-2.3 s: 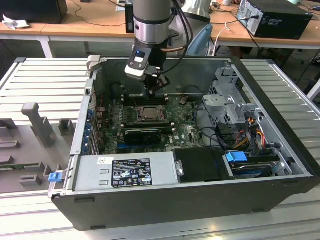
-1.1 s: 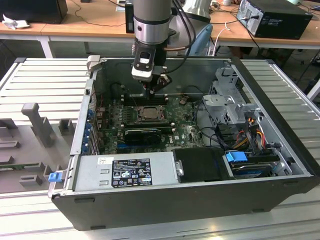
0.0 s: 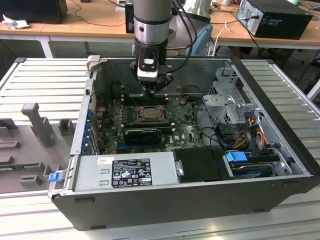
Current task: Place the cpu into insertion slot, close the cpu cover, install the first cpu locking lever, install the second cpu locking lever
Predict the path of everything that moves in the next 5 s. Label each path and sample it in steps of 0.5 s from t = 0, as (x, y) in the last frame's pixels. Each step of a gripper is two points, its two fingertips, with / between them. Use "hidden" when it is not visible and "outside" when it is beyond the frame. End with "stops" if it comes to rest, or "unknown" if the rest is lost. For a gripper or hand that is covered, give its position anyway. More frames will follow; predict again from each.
gripper: (150, 99)/(150, 99) (149, 99)/(149, 99) (149, 99)/(149, 99) (149, 99)/(149, 99) (149, 99)/(149, 99) (149, 99)/(149, 99) (149, 99)/(149, 99) (149, 99)/(148, 99) (146, 99)/(146, 99) (143, 99)/(143, 99) (140, 99)/(140, 99)

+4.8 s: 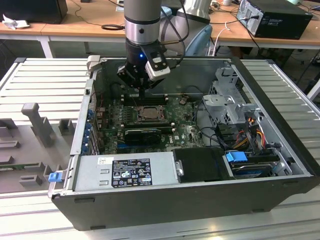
metal CPU locking lever: (133, 98) (133, 98) (133, 98) (133, 98) (134, 98) (134, 98) (135, 98) (136, 98) (137, 97) (139, 98) (146, 101)
gripper: (141, 99)/(141, 99) (137, 99)/(137, 99) (132, 100)/(132, 100) (128, 99)/(127, 99) (126, 99)/(126, 99) (127, 95)/(127, 95) (129, 95)/(129, 95) (131, 95)/(131, 95) (133, 95)/(133, 95) (135, 95)/(135, 95) (137, 95)/(137, 95)

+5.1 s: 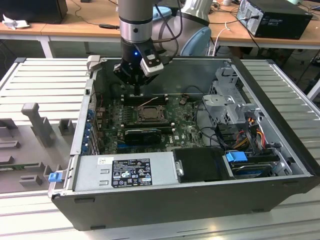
gripper: (137, 95)/(137, 95) (139, 95)/(139, 95) (142, 96)/(142, 96) (143, 96)/(143, 96) (145, 96)/(145, 96) (147, 96)/(147, 96) (149, 96)/(149, 96) (152, 96)/(151, 96) stops

